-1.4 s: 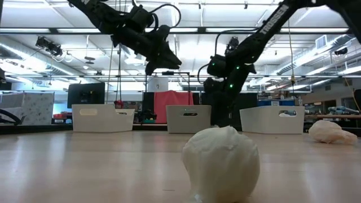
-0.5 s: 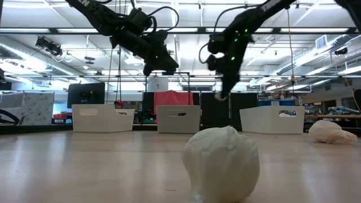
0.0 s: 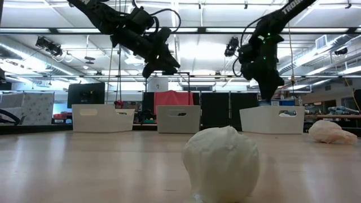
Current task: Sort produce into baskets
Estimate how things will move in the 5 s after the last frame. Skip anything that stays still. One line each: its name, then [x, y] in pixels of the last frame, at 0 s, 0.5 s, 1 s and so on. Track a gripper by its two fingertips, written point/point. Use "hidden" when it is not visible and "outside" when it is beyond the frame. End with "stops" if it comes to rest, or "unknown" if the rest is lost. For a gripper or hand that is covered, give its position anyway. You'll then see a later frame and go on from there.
white garlic bulb: [221, 165] [221, 165] [221, 165] [222, 164] [225, 162] [228, 161] [244, 141] [264, 63] [262, 39] [264, 49] [268, 65]
robot's left gripper: [178, 71]/[180, 67] [195, 53]/[196, 48] [209, 49]/[209, 30] [176, 46]/[177, 10] [179, 99]/[188, 1] [220, 169]/[232, 171] [237, 158]/[247, 156] [271, 61]/[279, 55] [261, 45]/[267, 42] [262, 35]/[267, 32] [246, 52]/[255, 47]
robot's right gripper: [263, 99]/[266, 101] [259, 75]/[266, 81] [253, 53]/[257, 62] [255, 47]/[255, 56] [251, 53]/[250, 60] [269, 82]/[267, 86] [274, 70]/[272, 77] [288, 33]/[287, 51] [269, 23]/[270, 42] [254, 31]/[257, 45] [257, 55]/[258, 57]

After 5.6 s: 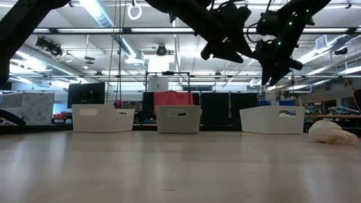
cream garlic bulb: [331, 133] [331, 133] [331, 133] [329, 133] [320, 132] [310, 132] [302, 132] [294, 131] [290, 131] [285, 120] [277, 92]
robot's left gripper: [242, 61]/[251, 55] [271, 72]/[278, 65] [318, 82]/[327, 73] [334, 120]/[348, 119] [315, 127]/[332, 129] [295, 118]/[314, 121] [297, 101]/[313, 100] [288, 110]/[297, 111] [292, 124]/[298, 128] [280, 127]/[287, 128] [261, 64]/[268, 61]
robot's right gripper: [263, 85]/[270, 86] [263, 68]/[274, 74] [292, 64]/[303, 69] [296, 64]/[308, 69] [299, 63]/[310, 70] [300, 62]/[310, 69] [298, 61]/[308, 68] [298, 60]/[308, 68] [297, 60]/[308, 68] [296, 58]/[308, 67] [271, 43]/[279, 58]

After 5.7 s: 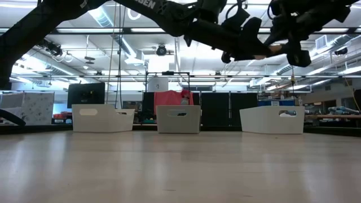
cream garlic bulb: [265, 52] [273, 70] [270, 85] hidden hidden hidden hidden hidden hidden hidden hidden
robot's left gripper: [266, 54]/[272, 50] [248, 74]/[257, 70] [239, 89]/[248, 82] [252, 82]/[262, 74] [277, 63]/[288, 53] [322, 30]/[339, 12] [331, 38]/[353, 13] [253, 46]/[266, 34] [226, 35]/[239, 22] [228, 16]/outside outside
robot's right gripper: [262, 48]/[266, 58] [272, 72]/[274, 73] [265, 83]/[273, 87] [256, 66]/[266, 78] [265, 42]/[272, 58] [306, 69]/[319, 79] [360, 50]/outside [328, 45]/[324, 71] outside outside outside

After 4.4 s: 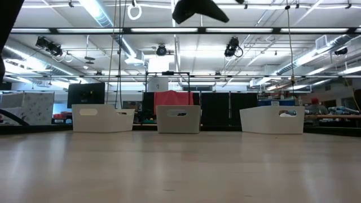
white garlic bulb: hidden hidden hidden hidden hidden hidden hidden [308, 90] [279, 89] hidden hidden
robot's left gripper: [227, 22]/[241, 5] outside outside outside outside outside [222, 1]/outside [224, 38]/[236, 25] [223, 52]/[233, 43] [222, 54]/[232, 44] [229, 46]/[237, 32]
robot's right gripper: outside outside outside outside outside outside outside [291, 87]/[292, 87] [270, 93]/[272, 93] [266, 94]/[271, 93] [272, 88]/[279, 90]

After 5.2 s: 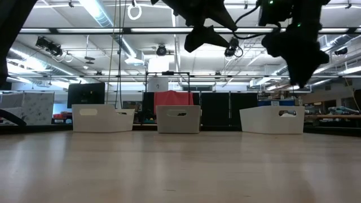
cream garlic bulb: hidden hidden hidden hidden hidden [305, 93] [273, 91] hidden hidden hidden hidden
robot's left gripper: [228, 45]/[235, 30] [233, 36]/[240, 17] [234, 31]/[241, 10] [231, 28]/[238, 5] [226, 31]/[233, 9] [224, 38]/[231, 20] [218, 51]/[226, 42] [213, 60]/[222, 54] [225, 40]/[233, 28] outside outside
robot's right gripper: [291, 85]/[299, 88] outside outside outside outside [290, 92]/[293, 94] [264, 88]/[266, 89] [264, 96]/[272, 97] [230, 53]/[230, 62] [216, 23]/[216, 24] outside

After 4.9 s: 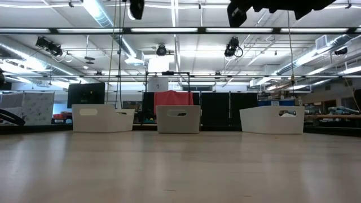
robot's left gripper: outside [126, 0]/[126, 0] [111, 23]/[111, 23] [107, 34]/[107, 33] [94, 38]/[93, 37] [90, 48]/[89, 47] [91, 46]/[91, 46] [88, 45]/[87, 45] [82, 46]/[82, 46] [89, 48]/[89, 48] [90, 47]/[89, 47]
robot's right gripper: outside outside [265, 11]/[265, 11] [280, 15]/[279, 15] [283, 39]/[283, 39] [283, 43]/[283, 43] [284, 44]/[283, 44] [285, 43]/[285, 43] [288, 45]/[287, 46] [288, 52]/[287, 53] [288, 51]/[286, 53]

